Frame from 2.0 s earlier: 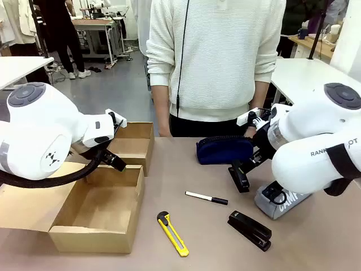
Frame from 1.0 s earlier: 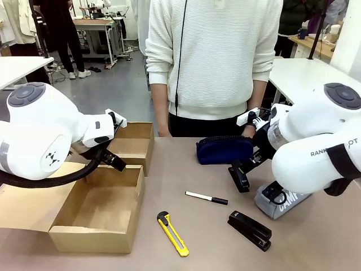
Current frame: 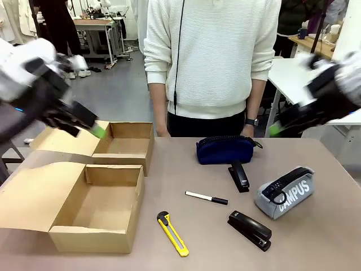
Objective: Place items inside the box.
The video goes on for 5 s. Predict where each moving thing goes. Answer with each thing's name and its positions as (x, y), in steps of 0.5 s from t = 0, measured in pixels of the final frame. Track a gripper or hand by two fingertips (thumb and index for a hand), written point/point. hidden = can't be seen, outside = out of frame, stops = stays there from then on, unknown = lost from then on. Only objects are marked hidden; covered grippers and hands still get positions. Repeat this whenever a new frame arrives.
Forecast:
gray CAMPUS pencil case: (285, 193) (285, 193) (285, 193) (285, 193) (285, 193) (284, 192) (245, 136) (203, 115) (144, 121) (114, 140) (116, 145)
hand on the left: (170, 142)/(166, 150) (170, 142)/(166, 150) (171, 142)/(167, 150) (170, 142)/(166, 150) (170, 141)/(165, 149) (169, 139)/(164, 147) (194, 110)/(193, 122) (192, 100)/(190, 112) (147, 106)/(133, 116) (115, 132)/(102, 141) (129, 134)/(119, 141)
hand on the right: (240, 140)/(243, 148) (239, 140)/(243, 148) (239, 140)/(242, 148) (236, 132)/(238, 139) (257, 164)/(270, 173) (271, 177)/(283, 196) (243, 122)/(259, 137) (202, 97)/(217, 108) (201, 98)/(199, 110) (230, 132)/(233, 139) (237, 138)/(240, 146)
robot's left gripper: (107, 129)/(85, 126) (8, 107)/(1, 133) outside outside stops
robot's right gripper: (298, 131)/(274, 131) outside outside outside outside outside outside outside (317, 201)/(298, 196) (304, 202)/(284, 203) (266, 208)/(245, 219)

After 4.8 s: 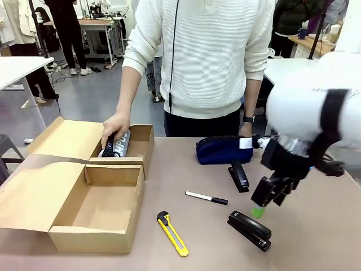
large black stapler: (250, 230) (250, 230) (250, 230) (250, 230) (249, 227) (250, 225) (249, 222) (246, 217) (244, 212) (277, 176) (298, 167)
yellow utility knife: (173, 234) (173, 234) (173, 234) (173, 234) (173, 234) (173, 234) (173, 232) (173, 230) (173, 227) (159, 154) (137, 141)
hand on the left: (116, 140)/(103, 148) (148, 124)/(143, 132) (169, 116)/(168, 123) (147, 133)/(142, 142) (145, 135)/(141, 143) (151, 133)/(147, 142) (159, 152)/(154, 161) (167, 186)/(160, 194) (175, 220)/(166, 227) (163, 144)/(160, 152) (142, 132)/(139, 141)
hand on the right: (238, 138)/(242, 146) (234, 138)/(238, 147) (230, 138)/(234, 146) (224, 137)/(228, 145) (226, 138)/(229, 146) (227, 140)/(230, 148) (230, 140)/(234, 148) (235, 138)/(238, 146) (240, 136)/(243, 145) (240, 141)/(244, 150) (240, 143)/(244, 152)
robot's right gripper: (278, 205)/(257, 213) (256, 217)/(235, 230) (259, 229)/(238, 242) (248, 238)/(244, 240) (249, 232)/(241, 236) (247, 231)/(244, 233) (249, 238)/(246, 240) (238, 220)/(235, 218) (233, 218)/(229, 216) (265, 176)/(263, 173) (291, 166)/(289, 162)

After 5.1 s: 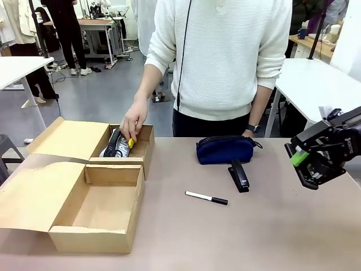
large black stapler: (301, 166) (208, 189) (151, 203) (146, 201) (115, 197) (98, 199) (92, 200) (90, 199) (73, 213) stops
yellow utility knife: (132, 142) (132, 147) (131, 151) (131, 151) (131, 151) hidden hidden hidden hidden hidden hidden
white marker with black cap: (206, 198) (206, 198) (206, 198) (206, 198) (206, 198) (206, 198) (206, 198) (206, 198) (206, 198) (207, 194) (211, 180)
hand on the left: (138, 133)/(134, 142) (165, 120)/(165, 129) (176, 120)/(176, 128) (164, 138)/(159, 146) (156, 139)/(151, 147) outside outside outside (196, 131)/(199, 136) (215, 192)/(209, 200) (215, 180)/(209, 186)
hand on the right: (240, 143)/(244, 152) outside outside outside outside (233, 142)/(237, 151) (232, 142)/(236, 151) (237, 142)/(241, 151) (240, 141)/(244, 150) stops
robot's right gripper: (290, 167)/(288, 163) (208, 185)/(205, 181) (137, 203)/(134, 200) (137, 203)/(133, 200) (103, 203)/(99, 201) (90, 202)/(86, 200) (87, 206)/(83, 204) (100, 206)/(74, 194) (101, 207)/(73, 194) (102, 206)/(72, 192) (100, 206)/(67, 191)

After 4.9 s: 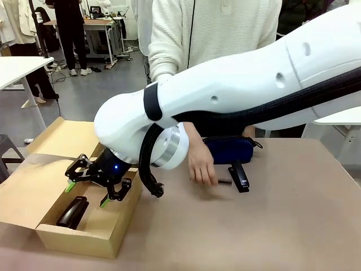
white marker with black cap: (211, 180) hidden hidden (137, 151) stops
small black stapler: (239, 177) (239, 177) (239, 177) (239, 177) (239, 177) (239, 177) (239, 177) (239, 177) (239, 177) (238, 173) (231, 156)
hand on the left: (215, 180)/(209, 186) outside (140, 138)/(135, 146) (173, 118)/(173, 129) (169, 134)/(165, 143) (160, 139)/(154, 148) (154, 140)/(149, 149) (153, 141)/(149, 150) (158, 140)/(154, 149) (166, 138)/(161, 146) (177, 129)/(172, 137)
hand on the right: (242, 140)/(245, 148) (241, 141)/(244, 150) (239, 141)/(242, 150) (236, 141)/(240, 150) (232, 140)/(236, 149) (228, 139)/(232, 148) (228, 139)/(232, 148) (229, 140)/(233, 149) (226, 136)/(230, 143) (223, 132)/(227, 137) (223, 129)/(226, 135)
robot's right gripper: (101, 205)/(70, 191) (111, 206)/(77, 190) (122, 205)/(88, 189) (217, 172)/(195, 144) (224, 172)/(204, 142) (334, 119)/(336, 77) outside outside outside outside (332, 137)/(333, 113)

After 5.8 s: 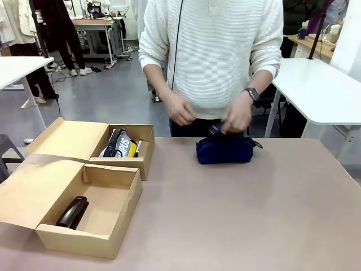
small black stapler: (221, 129) (190, 136) (160, 143) (136, 149) (138, 152) stops
hand on the left: (195, 115)/(191, 123) (176, 127)/(169, 132) (158, 140)/(147, 142) (144, 150)/(130, 150) (144, 144)/(135, 145) (149, 123)/(144, 128) (165, 136)/(160, 144) (158, 139)/(153, 147) (158, 140)/(153, 148) (159, 140)/(154, 148) (167, 140)/(161, 148)
hand on the right: (223, 124)/(225, 133) (229, 129)/(231, 138) (235, 135)/(238, 143) (239, 139)/(243, 147) (237, 139)/(241, 147) (236, 139)/(240, 148) (234, 139)/(237, 148) outside outside outside outside
robot's right gripper: outside (342, 135)/(352, 118) (325, 137)/(329, 121) (277, 127)/(275, 131) (250, 123)/(250, 136) (239, 130)/(241, 144) (229, 134)/(232, 148) (229, 144)/(232, 157) (229, 149)/(231, 156) (229, 151)/(230, 156) (230, 154)/(230, 155)

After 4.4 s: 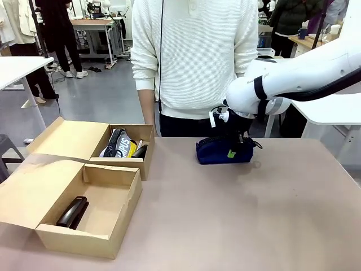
navy blue pencil case: (226, 150) (226, 151) (231, 150) (281, 155) (301, 169) (253, 166) (252, 164) (263, 162) (274, 161) (285, 159) (226, 178)
cardboard box with hinged lid: (100, 146) (100, 146) (100, 146) (100, 146) (100, 147) (121, 140) (122, 146) (123, 148) stops
hand on the left: (157, 140)/(152, 148) (165, 140)/(160, 148) (171, 139)/(166, 147) (119, 109)/(107, 121) (98, 109)/(96, 120) (114, 76)/(106, 98) (149, 111)/(139, 113) (155, 120)/(147, 124) (161, 130)/(154, 135) (166, 139)/(161, 146) (164, 139)/(159, 148)
hand on the right: outside outside (205, 123)/(204, 132) (106, 119)/(98, 129) (83, 135)/(65, 152) (106, 107)/(83, 133) (137, 134)/(143, 148) (162, 131)/(168, 142) (188, 128)/(192, 136) (213, 125)/(217, 130) (235, 138)/(239, 146)
robot's right gripper: (229, 150)/(231, 157) (230, 154)/(230, 155) (236, 151)/(237, 152) (284, 160)/(284, 161) (303, 174)/(302, 175) (255, 172)/(254, 171) (250, 170)/(248, 169) (291, 147)/(289, 146) (289, 158)/(287, 157) (282, 165)/(280, 164) (197, 204)/(195, 204)

